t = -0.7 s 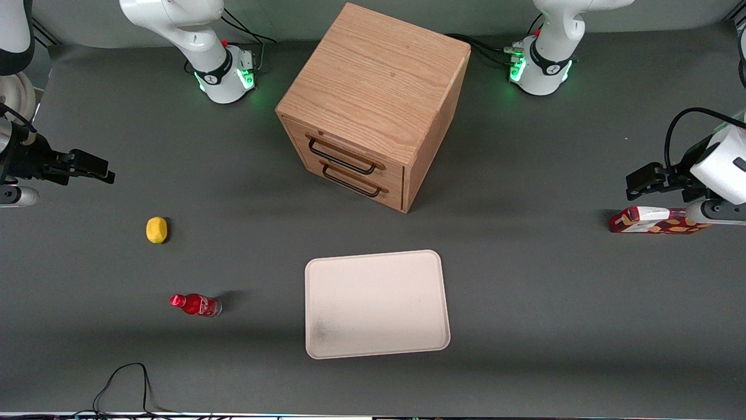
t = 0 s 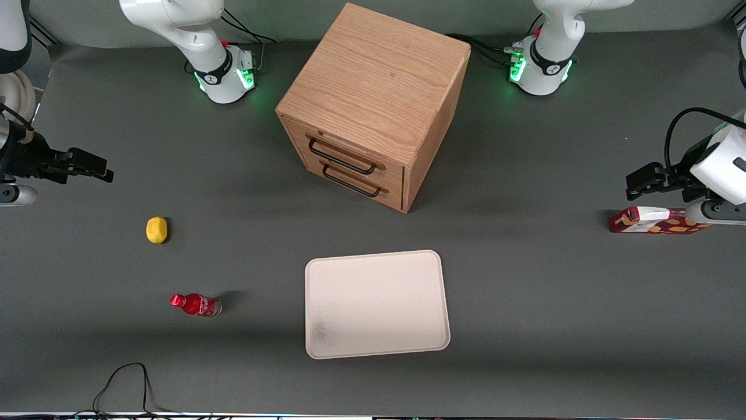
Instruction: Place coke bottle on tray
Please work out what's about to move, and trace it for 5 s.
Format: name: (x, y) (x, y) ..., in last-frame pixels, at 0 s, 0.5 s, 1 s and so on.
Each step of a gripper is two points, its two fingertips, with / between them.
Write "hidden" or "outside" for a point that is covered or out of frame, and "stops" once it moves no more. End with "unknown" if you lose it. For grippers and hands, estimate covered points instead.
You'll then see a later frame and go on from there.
red coke bottle: (197, 304) (197, 304) (197, 304) (197, 304) (197, 304) (197, 304) (197, 304) (197, 304) (197, 305) (178, 286) (148, 243)
gripper: (69, 179)/(111, 178) (60, 177)/(103, 176) (70, 224)/(114, 224) (106, 269)/(147, 269) (138, 299)/(176, 298) (155, 306)/(191, 305) (168, 302)/(203, 300) (169, 302)/(202, 298) (180, 301)/(192, 300) (163, 289)/(176, 288) (119, 229)/(135, 228)

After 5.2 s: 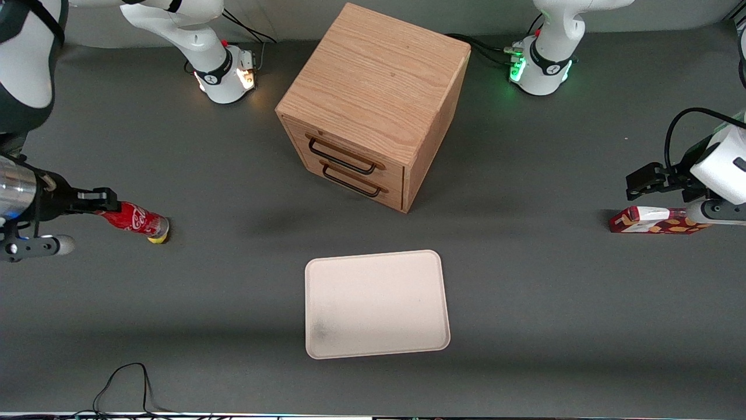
red coke bottle: (134, 218) (182, 252) (231, 287) (279, 321) (299, 331) (310, 332) (315, 332) (320, 337) stops
gripper: (103, 209)/(119, 207) (145, 226)/(160, 226) (223, 287)/(236, 290) (264, 308)/(275, 314) (285, 317)/(295, 323) (296, 316)/(306, 321) (305, 312)/(315, 317) (294, 308)/(324, 321) (292, 310)/(323, 323) (237, 297)/(269, 313) (139, 259)/(175, 267)

